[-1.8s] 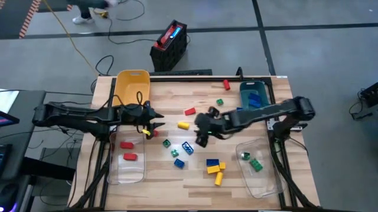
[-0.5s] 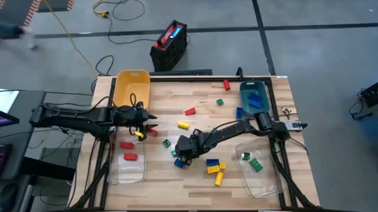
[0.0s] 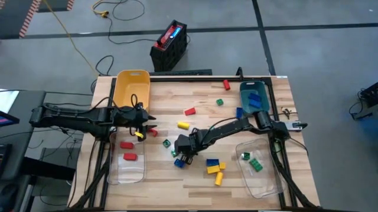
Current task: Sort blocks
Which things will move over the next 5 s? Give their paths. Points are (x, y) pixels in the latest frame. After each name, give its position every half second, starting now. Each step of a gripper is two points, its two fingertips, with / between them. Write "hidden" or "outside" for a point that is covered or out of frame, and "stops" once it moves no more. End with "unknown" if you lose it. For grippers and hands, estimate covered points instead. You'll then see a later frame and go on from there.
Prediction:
robot's right gripper: (187, 148)/(190, 142) (196, 135)/(198, 131) (225, 100)/(228, 96) (244, 101)/(248, 98) (242, 102)/(248, 96) (235, 119)/(237, 111) (238, 117)/(239, 108) (240, 115)/(240, 106) (229, 116)/(229, 108) (209, 116)/(215, 110) (210, 119)/(217, 116)

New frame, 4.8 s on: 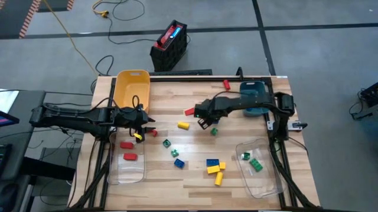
robot's left gripper: (155, 122)/(156, 128) (154, 122)/(154, 128) (153, 122)/(154, 128) (154, 122)/(154, 128) (154, 122)/(155, 128) (155, 121)/(155, 128) (155, 121)/(156, 128) (166, 126)/(166, 133) (176, 121)/(175, 130) (182, 120)/(181, 128) (189, 121)/(187, 129)
robot's right gripper: (209, 119)/(216, 114) (212, 118)/(221, 115) (214, 116)/(223, 114) (215, 117)/(218, 116) (242, 99)/(245, 99) (247, 98)/(254, 96) (229, 98)/(238, 93) (205, 120)/(212, 112) (204, 123)/(210, 114) (204, 126)/(209, 117) (208, 118)/(214, 110)

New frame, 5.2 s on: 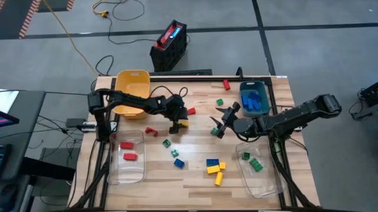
yellow cylinder block: (183, 122) (182, 122) (178, 115) (161, 102) (143, 89) hidden hidden hidden (136, 99) (133, 98) (131, 97)
robot's left gripper: (188, 120)/(186, 128) (186, 124)/(185, 129) (183, 116)/(183, 120) (156, 88)/(158, 91) (143, 83)/(147, 86) (137, 87)/(141, 89) (134, 92)/(139, 93) (148, 88)/(154, 94) (173, 116)/(173, 125) (195, 146)/(192, 155) (207, 167)/(204, 176)
robot's right gripper: (210, 117)/(216, 109) (211, 117)/(216, 109) (211, 117)/(216, 109) (211, 117)/(216, 108) (209, 103)/(214, 95) (206, 81)/(211, 72) (203, 89)/(207, 80) (204, 98)/(207, 89) (206, 106)/(210, 98) (221, 92)/(227, 85) (225, 96)/(232, 90)

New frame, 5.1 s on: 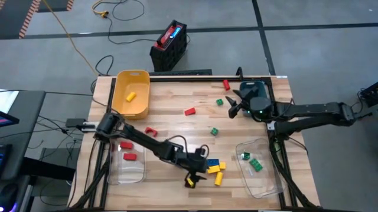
yellow rectangular brick: (213, 170) (214, 168) (214, 166) (214, 164) (213, 164) (168, 107) hidden hidden hidden hidden (137, 105)
blue rounded block: (213, 163) (213, 162) (213, 159) (214, 149) (219, 135) (222, 131) stops
small green block: (214, 131) (214, 131) (214, 131) (214, 131) (213, 124) (211, 118) stops
robot's left gripper: (209, 170)/(206, 179) (216, 168)/(215, 178) (216, 162)/(215, 172) (214, 160)/(213, 169) (212, 162)/(212, 167) (185, 124)/(186, 129) (144, 93)/(148, 96) (133, 96)/(138, 100) (144, 94)/(149, 99) (154, 114)/(155, 120) (159, 127)/(158, 134)
robot's right gripper: (226, 96)/(233, 90) (232, 101)/(239, 94) (234, 103)/(242, 96) (234, 103)/(242, 96) (234, 103)/(242, 96) stops

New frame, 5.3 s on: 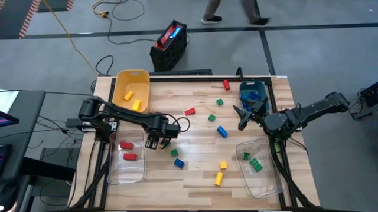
robot's left gripper: (156, 129)/(154, 136) (154, 128)/(151, 134) (154, 128)/(151, 134) (154, 125)/(154, 126) (152, 138)/(152, 138) (128, 144)/(128, 145) (125, 147)/(127, 153) (145, 138)/(148, 145) (186, 134)/(187, 142) (176, 122)/(177, 130) (171, 107)/(173, 115)
robot's right gripper: (233, 106)/(240, 98) (232, 106)/(239, 98) (232, 106)/(239, 98) (232, 106)/(239, 98) (233, 105)/(240, 98) (230, 109)/(236, 102) (226, 114)/(232, 107) (225, 113)/(232, 106) (220, 113)/(227, 106) (208, 114)/(214, 108) (196, 120)/(202, 112)

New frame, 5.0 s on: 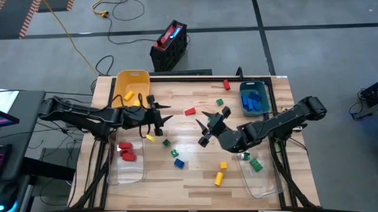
robot's left gripper: (171, 107)/(173, 115) (164, 99)/(167, 107) (161, 95)/(164, 102) (161, 95)/(163, 102) (160, 96)/(163, 103) (160, 97)/(162, 104) (160, 97)/(162, 104) (160, 96)/(162, 103) (160, 96)/(162, 103) (160, 96)/(162, 103) (166, 105)/(167, 113)
robot's right gripper: (196, 120)/(202, 112) (190, 137)/(195, 129) (197, 149)/(200, 141) (211, 166)/(212, 155) (222, 170)/(221, 158) (224, 170)/(223, 158) (225, 170)/(223, 158) (227, 170)/(225, 159) (224, 167)/(223, 161) (220, 158)/(219, 154) (195, 133)/(196, 128)

